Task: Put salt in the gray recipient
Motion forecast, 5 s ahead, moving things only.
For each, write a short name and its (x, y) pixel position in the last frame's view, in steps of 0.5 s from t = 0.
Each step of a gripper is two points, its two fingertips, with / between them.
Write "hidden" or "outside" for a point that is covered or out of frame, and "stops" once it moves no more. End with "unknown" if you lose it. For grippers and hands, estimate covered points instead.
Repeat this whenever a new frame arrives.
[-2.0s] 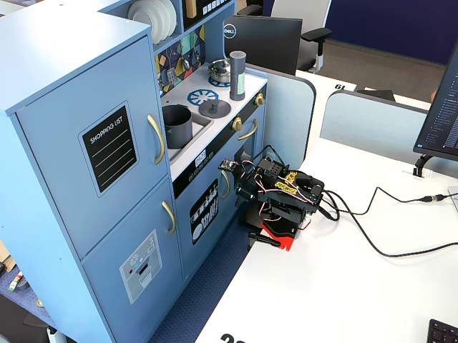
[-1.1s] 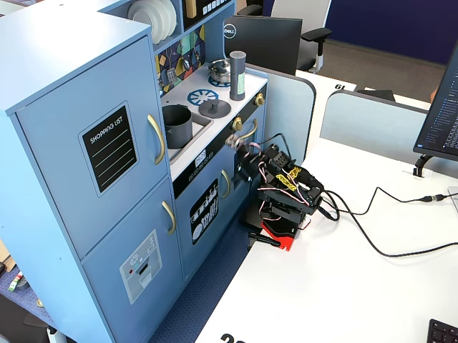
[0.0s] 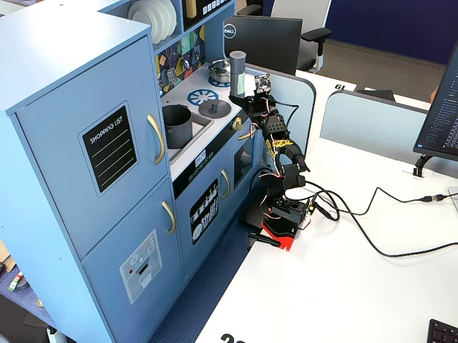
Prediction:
gray salt shaker: (238, 76) (238, 76) (238, 76) (238, 76) (238, 76) (235, 68) (202, 71) (177, 90) (172, 98) (172, 102) (172, 106)
black robot gripper: (229, 96)/(253, 96) (225, 84)/(248, 82) (225, 80)/(246, 77) (224, 77)/(243, 75) (223, 74)/(240, 72) (223, 65)/(240, 65) (192, 65)/(207, 72) (165, 76)/(172, 95) (159, 82)/(164, 104) (158, 86)/(162, 108) (157, 90)/(160, 111)

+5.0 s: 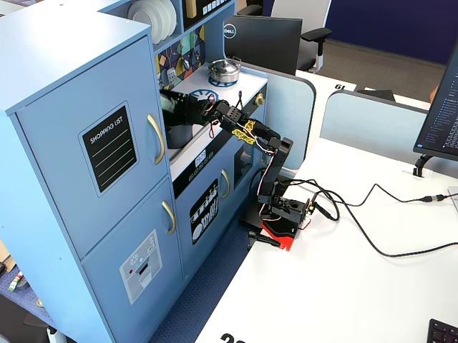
gray salt shaker: (172, 106) (171, 108) (172, 109) (170, 95) (205, 66) (232, 61) (236, 72) (235, 75) stops
black robot gripper: (157, 90)/(160, 111) (157, 93)/(159, 114) (157, 95)/(160, 116) (157, 78)/(161, 100) (193, 59)/(206, 69) (220, 58)/(236, 60) (226, 71)/(241, 68) (224, 74)/(239, 71) (226, 73)/(241, 71) (223, 75)/(242, 73) (225, 98)/(241, 95)

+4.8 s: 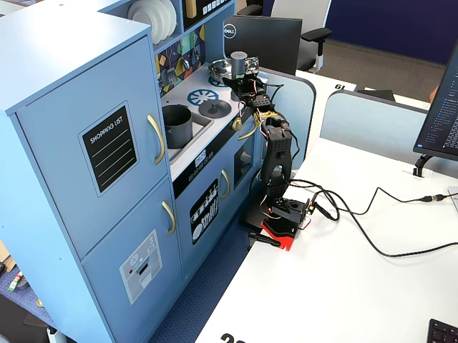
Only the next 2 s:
black robot gripper: (223, 78)/(243, 74) (229, 129)/(238, 127) (229, 188)/(233, 189) (233, 197)/(236, 198) (235, 205)/(238, 206)

